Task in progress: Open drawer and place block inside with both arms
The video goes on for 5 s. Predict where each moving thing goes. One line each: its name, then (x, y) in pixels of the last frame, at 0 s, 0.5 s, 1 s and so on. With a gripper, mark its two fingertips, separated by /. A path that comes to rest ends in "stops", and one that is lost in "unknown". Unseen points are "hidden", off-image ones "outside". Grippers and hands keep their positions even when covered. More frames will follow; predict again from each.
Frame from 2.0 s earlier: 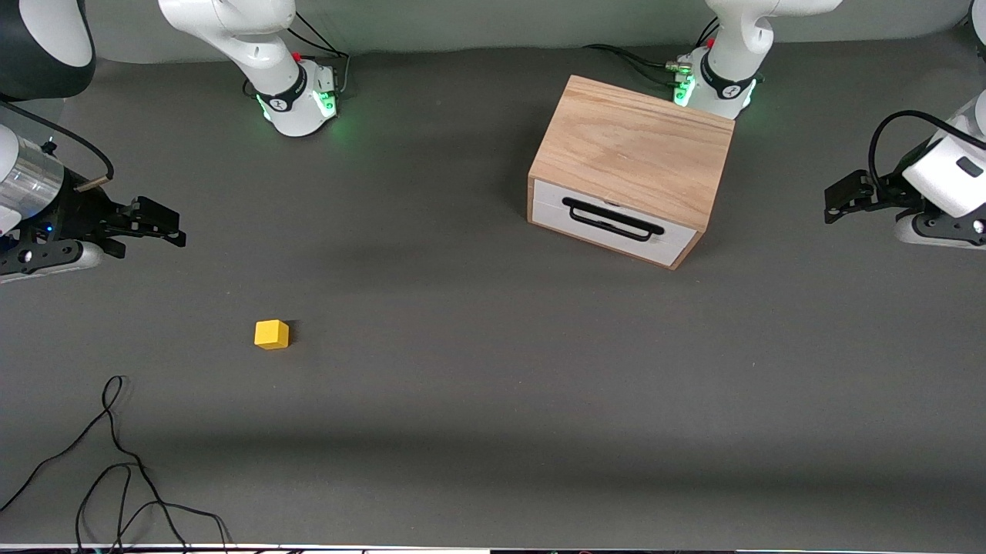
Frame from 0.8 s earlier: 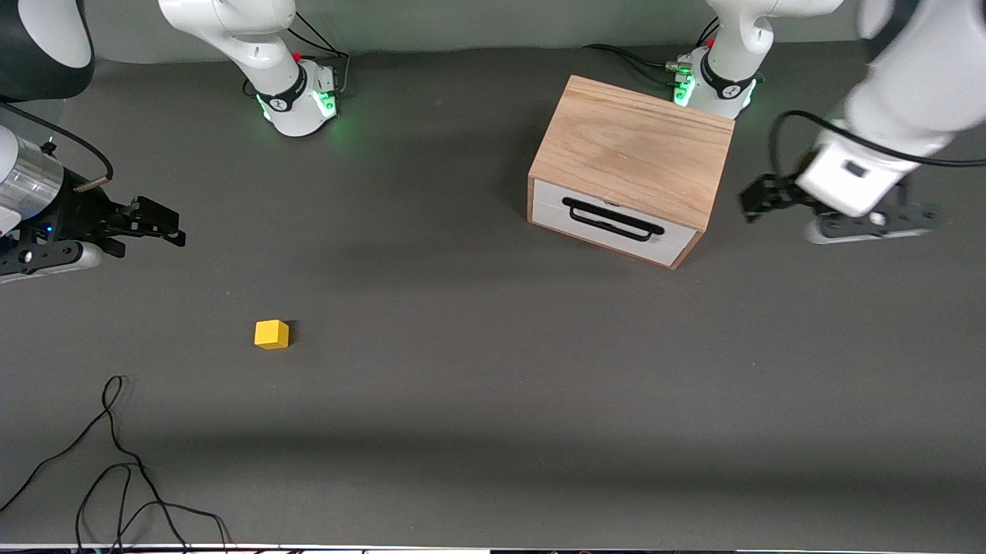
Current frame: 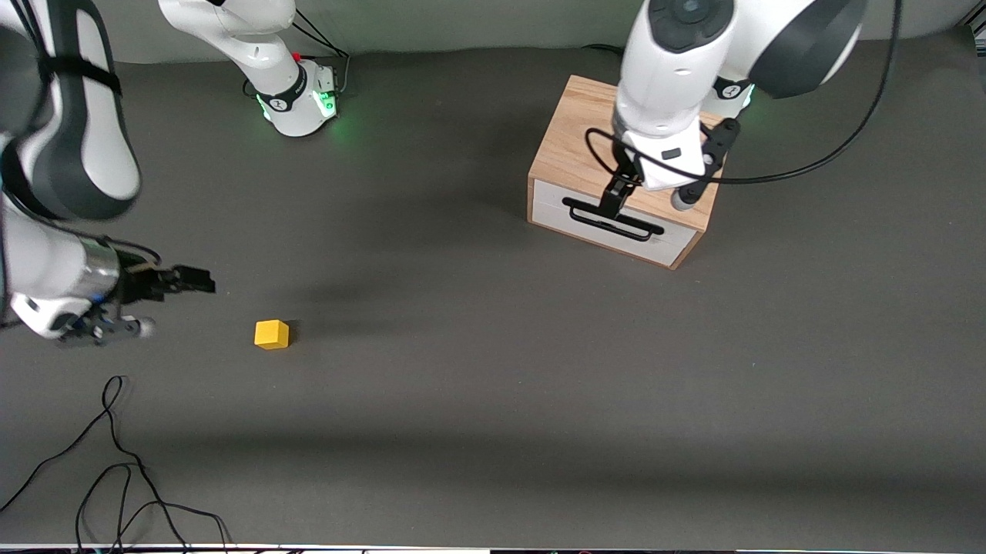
yellow block: (271, 334) (271, 334) (271, 334) (272, 333) (272, 332) (264, 328) (191, 289) (142, 247) stops
white-fronted wooden drawer: (622, 189) (622, 189) (622, 189) (622, 189) (622, 189) (622, 189) (622, 189) (621, 194) (616, 210) (610, 227) (605, 242)
robot's left gripper: (613, 210)/(641, 164) (608, 225)/(630, 178) (600, 259)/(619, 214) (598, 270)/(614, 226) (595, 265)/(612, 224) (596, 262)/(612, 221) (595, 265)/(611, 224) (594, 273)/(610, 232) (586, 299)/(602, 258) (581, 314)/(597, 273) (573, 339)/(589, 298)
robot's right gripper: (165, 296)/(212, 288) (210, 328)/(251, 322) (235, 335)/(273, 330) (245, 344)/(282, 340) (268, 342)/(295, 341) (259, 338)/(281, 337) (189, 304)/(216, 300) (134, 264)/(165, 259) (138, 265)/(170, 260) stops

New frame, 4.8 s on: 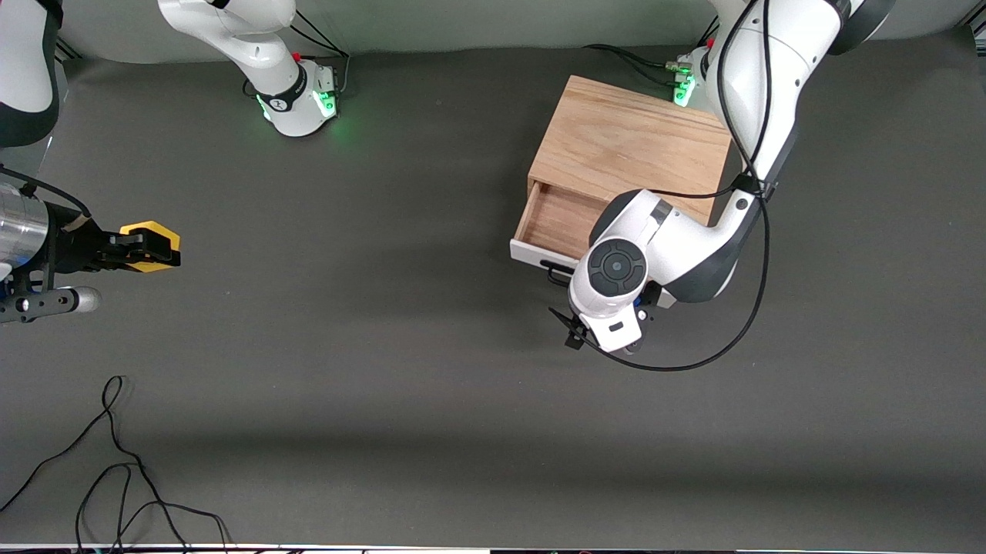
yellow block: (149, 246) (149, 246) (149, 246) (197, 238) (303, 234) (419, 238) (508, 246) (544, 243) (562, 239) stops
robot's left gripper: (575, 333)/(591, 291) (570, 346)/(585, 305) (571, 359)/(587, 316) (597, 343)/(617, 295) (738, 277)/(780, 233) (831, 234)/(890, 209) (839, 216)/(904, 207) (834, 230)/(900, 232) (832, 235)/(898, 237) (823, 234)/(888, 237) (819, 233)/(884, 237)
robot's right gripper: (145, 265)/(176, 259) (145, 265)/(176, 259) (145, 265)/(176, 259) (172, 260)/(204, 256) (293, 245)/(326, 248) (406, 250)/(436, 258) (491, 254)/(519, 263) (530, 240)/(556, 248) (548, 236)/(572, 244) (550, 240)/(575, 248) (539, 237)/(582, 248)

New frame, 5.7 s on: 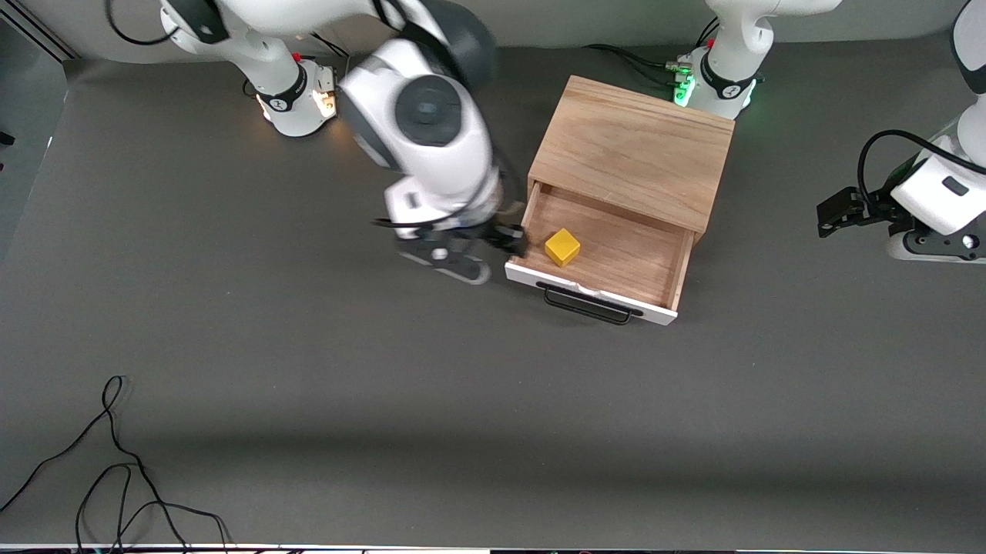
robot's right gripper: (459, 234)/(508, 254) (289, 223)/(346, 236) (236, 213)/(295, 218) (188, 225)/(245, 225) (148, 244)/(204, 240) (146, 245)/(201, 242) (140, 246)/(195, 243) (133, 244)/(189, 242) (111, 239)/(171, 235) stops

